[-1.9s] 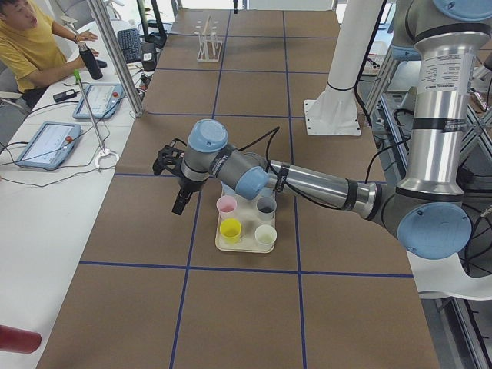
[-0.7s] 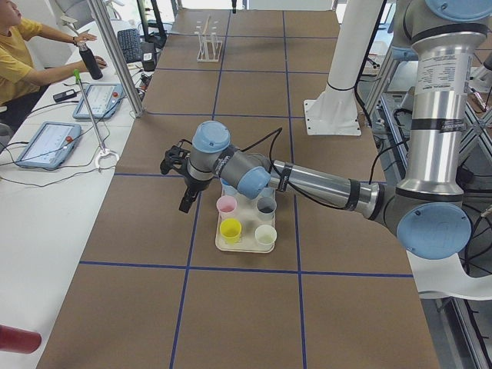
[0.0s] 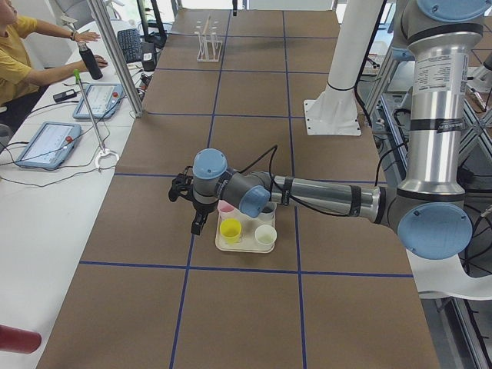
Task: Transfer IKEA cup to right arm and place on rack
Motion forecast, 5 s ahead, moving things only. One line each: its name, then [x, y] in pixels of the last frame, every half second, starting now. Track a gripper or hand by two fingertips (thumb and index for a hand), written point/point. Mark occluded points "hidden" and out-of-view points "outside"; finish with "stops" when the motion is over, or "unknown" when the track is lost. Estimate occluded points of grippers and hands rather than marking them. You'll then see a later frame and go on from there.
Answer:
yellow cup: [231, 231] [231, 231] [231, 231] [231, 231] [231, 231] [229, 229] [223, 223] [205, 183] [204, 140] [209, 100] [215, 61]
hand on the right: [91, 41]/[100, 39] [91, 41]/[100, 39] [91, 41]/[100, 39] [91, 41]/[100, 39] [91, 41]/[100, 39] [90, 41]/[99, 39] [90, 41]/[99, 39] [109, 33]/[117, 31] [120, 31]/[129, 28] [123, 33]/[132, 30] [126, 35]/[135, 33]
robot's left gripper: [199, 231]/[209, 209] [208, 239]/[218, 218] [218, 245]/[227, 224] [224, 248]/[233, 227] [227, 247]/[233, 232] [230, 238]/[230, 237] [219, 231]/[219, 230] [203, 189]/[203, 189] [205, 142]/[205, 141] [214, 100]/[214, 99] [220, 71]/[220, 70]
robot's right gripper: [235, 17]/[235, 11] [235, 17]/[234, 12] [234, 17]/[234, 12] [234, 17]/[234, 11] [234, 17]/[234, 11] [234, 17]/[234, 11] [234, 16]/[233, 11] [234, 16]/[233, 13] [231, 17]/[231, 17] [223, 22]/[226, 23] [219, 35]/[222, 37]

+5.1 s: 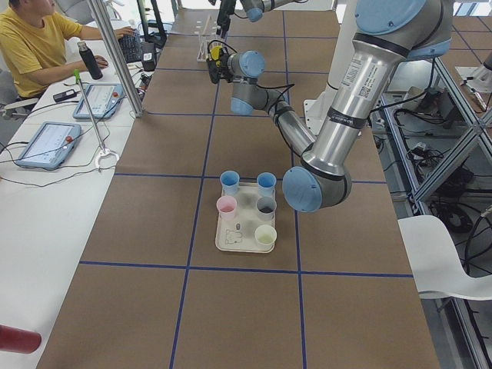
yellow cup: [216, 52] [219, 47] [227, 44] [235, 42] [237, 42] stops
hand on the right: [127, 35]/[135, 33] [127, 35]/[135, 33] [127, 35]/[135, 33] [127, 36]/[135, 33] [123, 39]/[131, 38] [123, 44]/[130, 43] [121, 44]/[128, 44] [117, 37]/[124, 36] [116, 31]/[124, 28] stops
robot's left gripper: [220, 66]/[220, 66] [223, 57]/[223, 57] [229, 57]/[229, 56] [238, 51]/[238, 51] [239, 52]/[239, 51] [241, 51]/[241, 51] stops
robot's right gripper: [219, 36]/[223, 40] [228, 38]/[232, 49] [233, 30]/[238, 47] [232, 28]/[237, 47] [234, 30]/[239, 49] [234, 30]/[239, 50] [234, 30]/[239, 50] [234, 30]/[238, 50] [233, 30]/[238, 50] [233, 30]/[237, 49] [233, 34]/[236, 48]

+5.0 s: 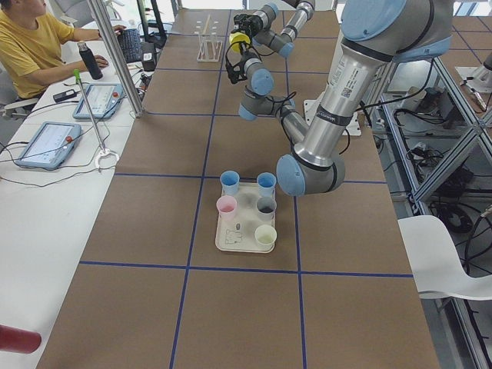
yellow cup: [239, 42] [239, 42] [234, 41] [225, 40] [218, 38] [221, 31] [223, 26] [223, 25] [223, 24] [220, 22] [217, 20]
hand on the left: [101, 60]/[108, 63] [101, 60]/[108, 63] [101, 60]/[108, 63] [101, 60]/[108, 63] [101, 60]/[108, 63] [101, 60]/[108, 63] [93, 58]/[99, 61] [75, 54]/[80, 57] [56, 51]/[61, 54] [57, 57]/[62, 61] [62, 66]/[67, 72]
hand on the right: [118, 32]/[125, 29] [118, 32]/[126, 30] [118, 32]/[126, 30] [118, 32]/[126, 30] [118, 32]/[126, 30] [118, 32]/[126, 30] [113, 34]/[120, 32] [101, 38]/[108, 38] [89, 42]/[96, 43] [85, 45]/[93, 44] [83, 46]/[91, 44]
robot's left gripper: [243, 52]/[241, 47] [243, 61]/[238, 44] [240, 68]/[236, 49] [236, 71]/[232, 52] [229, 76]/[227, 56] [213, 89]/[215, 68] [197, 104]/[202, 85] [186, 127]/[194, 110] [174, 157]/[186, 142] [171, 171]/[185, 156] [174, 174]/[188, 159]
robot's right gripper: [233, 34]/[236, 48] [234, 34]/[237, 48] [229, 41]/[230, 52] [218, 39]/[219, 47] [214, 32]/[215, 37] [217, 26]/[218, 28] [221, 24]/[220, 24] [220, 23]/[220, 21] [220, 23]/[219, 20] [220, 22]/[219, 19] [214, 19]/[213, 16]

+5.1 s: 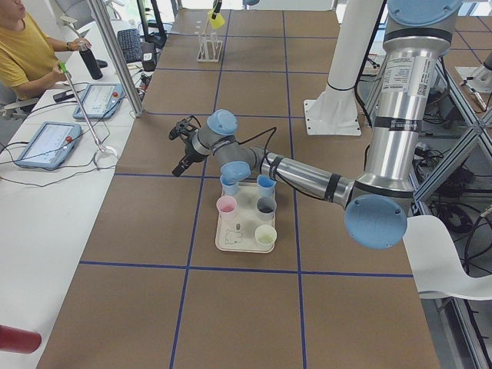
yellow cup: [216, 19] [215, 22] [214, 25] [214, 28] [214, 32] [215, 35] [215, 37] stops
reacher stick with green handle: [88, 118] [72, 89] [57, 60] [48, 42] hidden hidden hidden hidden hidden hidden hidden
hand on the left: [63, 68]/[68, 74] [51, 73]/[56, 79] [40, 78]/[44, 84] [33, 83]/[38, 89] [34, 90]/[39, 94] [36, 94]/[41, 97] [37, 93]/[42, 96] [38, 92]/[43, 95] [38, 93]/[43, 95] stops
hand on the right: [83, 47]/[91, 45] [73, 46]/[80, 47] [63, 45]/[70, 49] [57, 50]/[63, 54] [57, 63]/[63, 65] [57, 72]/[62, 72] stops
robot's left gripper: [175, 174]/[189, 159] [177, 174]/[191, 159] [177, 172]/[191, 157] [177, 172]/[191, 157] [177, 172]/[191, 157] [177, 173]/[191, 158] [177, 176]/[192, 162] [186, 195]/[202, 180] [207, 219]/[221, 202] [230, 241]/[244, 222] [251, 253]/[261, 231]
robot's right gripper: [213, 20]/[212, 16] [211, 23]/[210, 19] [210, 26]/[210, 21] [211, 29]/[210, 24] [212, 31]/[211, 26] [212, 31]/[211, 25] [212, 29]/[211, 23] [214, 26]/[214, 20] [221, 27]/[221, 22] [227, 31]/[226, 26] [230, 31]/[228, 26]

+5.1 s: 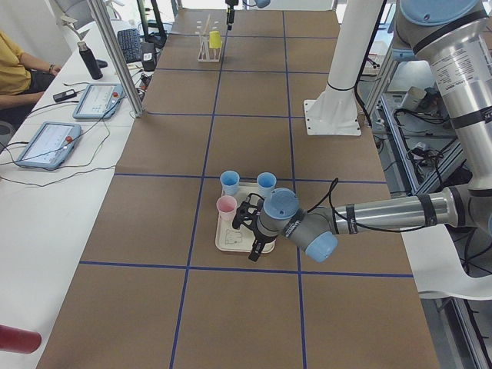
cream cup: [265, 237] [265, 237] [265, 237] [264, 235] [260, 231] [256, 227] [231, 207] [206, 177] [198, 136] [194, 100] [202, 76]
robot's left gripper: [253, 255]/[262, 232] [254, 254]/[263, 232] [259, 255]/[268, 233] [263, 254]/[269, 237] [266, 246]/[266, 245] [258, 235]/[259, 234] [235, 222]/[235, 222] [202, 184]/[202, 183] [189, 140]/[189, 140] [197, 103]/[197, 102] [206, 80]/[206, 79]
robot's right gripper: [230, 31]/[229, 26] [231, 30]/[229, 25] [231, 30]/[229, 25] [230, 30]/[229, 25] [230, 30]/[229, 25] [230, 30]/[229, 25] [230, 30]/[229, 25] [228, 28]/[228, 24] [226, 27]/[228, 25] [223, 26]/[226, 26] [223, 24]/[227, 27]

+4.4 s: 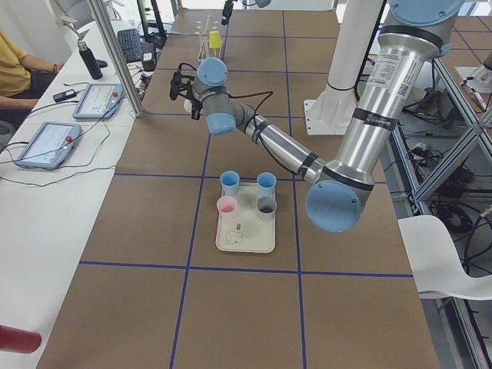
cream cup: [192, 105] [200, 82] [208, 58] [215, 37] [218, 33] [219, 31] [220, 29] [222, 28] stops
robot's left gripper: [195, 110]/[195, 110] [205, 85]/[205, 84] [211, 64]/[211, 63] [218, 48]/[218, 47] [222, 42]/[222, 42] [222, 41]/[222, 40] [223, 40]/[223, 39] [226, 38]/[226, 37] stops
robot's right gripper: [224, 26]/[226, 25] [222, 25]/[227, 27] [223, 22]/[229, 28] [220, 16]/[228, 25] [216, 11]/[225, 24] [220, 12]/[230, 30] [222, 14]/[231, 33] [220, 12]/[229, 32] [221, 17]/[231, 36] stops

